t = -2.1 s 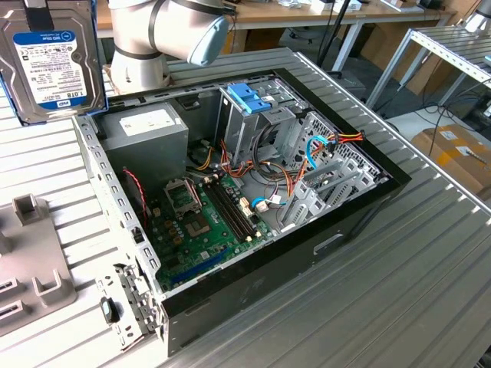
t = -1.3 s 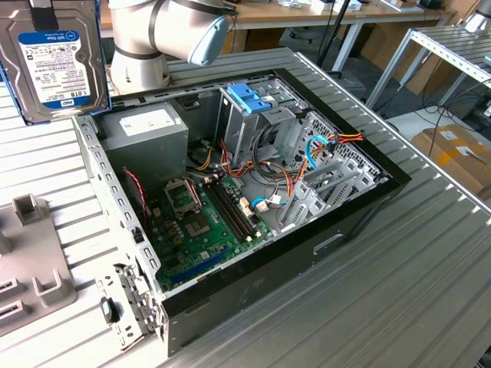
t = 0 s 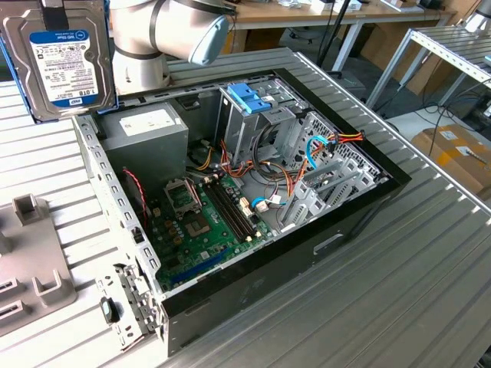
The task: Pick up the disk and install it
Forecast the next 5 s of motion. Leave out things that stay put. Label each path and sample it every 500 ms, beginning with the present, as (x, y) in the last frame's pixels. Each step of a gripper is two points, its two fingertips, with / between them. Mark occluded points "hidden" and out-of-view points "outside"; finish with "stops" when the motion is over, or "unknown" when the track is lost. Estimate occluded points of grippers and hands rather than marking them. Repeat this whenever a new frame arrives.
hard disk in blue caddy: (61, 57) (63, 57) (64, 57) (64, 57) (68, 57) (73, 57) (76, 56) (77, 56) (80, 56) (85, 56) (90, 55)
gripper: (55, 22)/(61, 33) (57, 22)/(64, 33) (58, 21)/(64, 33) (58, 21)/(64, 33) (62, 21)/(69, 32) (69, 21)/(75, 32) (71, 21)/(78, 32) (72, 21)/(78, 32) (74, 21)/(81, 31) (79, 20)/(86, 31) (84, 20)/(91, 31)

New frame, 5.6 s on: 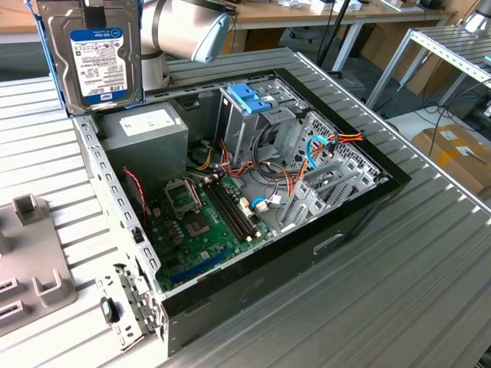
hard disk in blue caddy: (96, 55) (99, 55) (101, 54) (102, 54) (104, 54) (106, 54) (109, 54) (113, 53) (117, 53) (120, 53) (124, 52)
gripper: (93, 19)/(100, 30) (95, 19)/(103, 30) (96, 19)/(103, 30) (98, 19)/(105, 30) (100, 19)/(108, 29) (103, 19)/(110, 29) (105, 19)/(113, 29) (109, 18)/(117, 29) (113, 18)/(121, 28) (117, 18)/(125, 28) (120, 18)/(128, 28)

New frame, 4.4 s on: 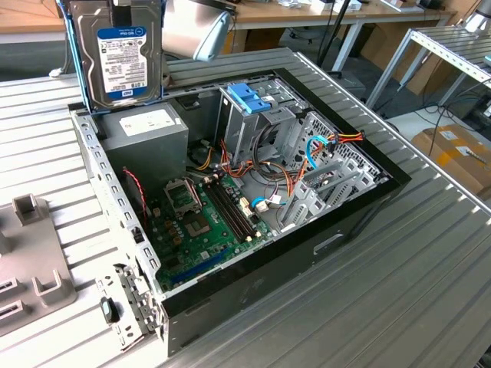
hard disk in blue caddy: (120, 53) (123, 52) (127, 52) (130, 52) (133, 52) (134, 51) (135, 51) (137, 51) (139, 51) (141, 51) (143, 51)
gripper: (116, 18)/(124, 28) (120, 18)/(127, 28) (125, 17)/(133, 27) (128, 17)/(136, 27) (130, 17)/(138, 27) (131, 17)/(139, 27) (132, 17)/(140, 27) (134, 17)/(142, 27) (136, 17)/(144, 26) (138, 17)/(146, 26) (140, 16)/(148, 26)

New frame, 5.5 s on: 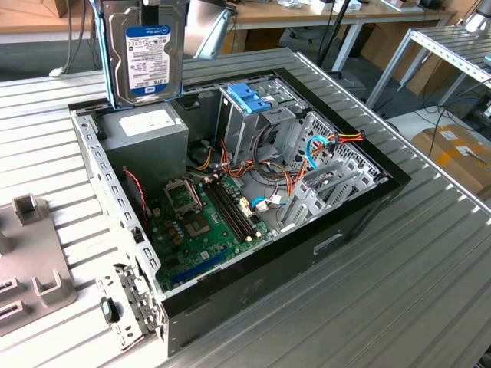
hard disk in blue caddy: (145, 51) (148, 50) (152, 50) (157, 49) (161, 49) (161, 49) (163, 49) (166, 49) (170, 48) (184, 47) (198, 46)
gripper: (142, 16)/(151, 26) (146, 16)/(155, 26) (151, 16)/(160, 25) (157, 16)/(165, 25) (160, 15)/(168, 25) (160, 15)/(168, 25) (160, 15)/(168, 25) (163, 15)/(172, 25) (171, 15)/(180, 24) (184, 14)/(193, 23) (199, 13)/(208, 22)

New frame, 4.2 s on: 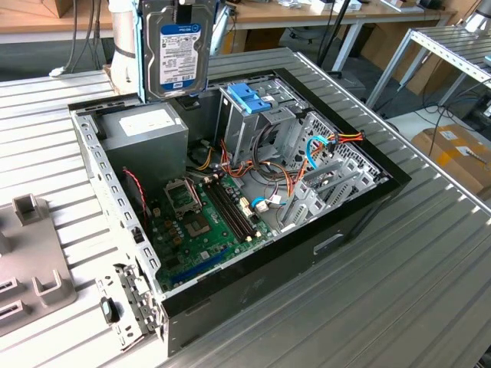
hard disk in blue caddy: (176, 48) (190, 46) (202, 45) (213, 44) (222, 43) (233, 42) (244, 41) (255, 40) (264, 39) (271, 38) (271, 39)
gripper: (176, 14)/(184, 24) (191, 14)/(200, 22) (203, 13)/(212, 22) (214, 12)/(223, 21) (224, 12)/(234, 20) (234, 11)/(244, 19) (246, 11)/(256, 18) (257, 10)/(267, 18) (269, 9)/(279, 17) (274, 9)/(283, 16) (274, 9)/(284, 17)

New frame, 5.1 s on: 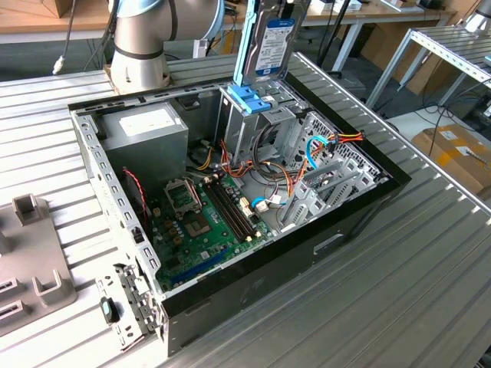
hard disk in blue caddy: (272, 39) (273, 40) (275, 42) (277, 44) (280, 45) (282, 47) (284, 49) (286, 51) (288, 52) stops
gripper: (274, 9)/(284, 17) (276, 10)/(285, 18) (277, 11)/(287, 19) (280, 13)/(290, 21) (283, 15)/(293, 23) (286, 17)/(296, 25) (288, 19)/(298, 26) (290, 20)/(301, 28) (293, 22)/(303, 30) stops

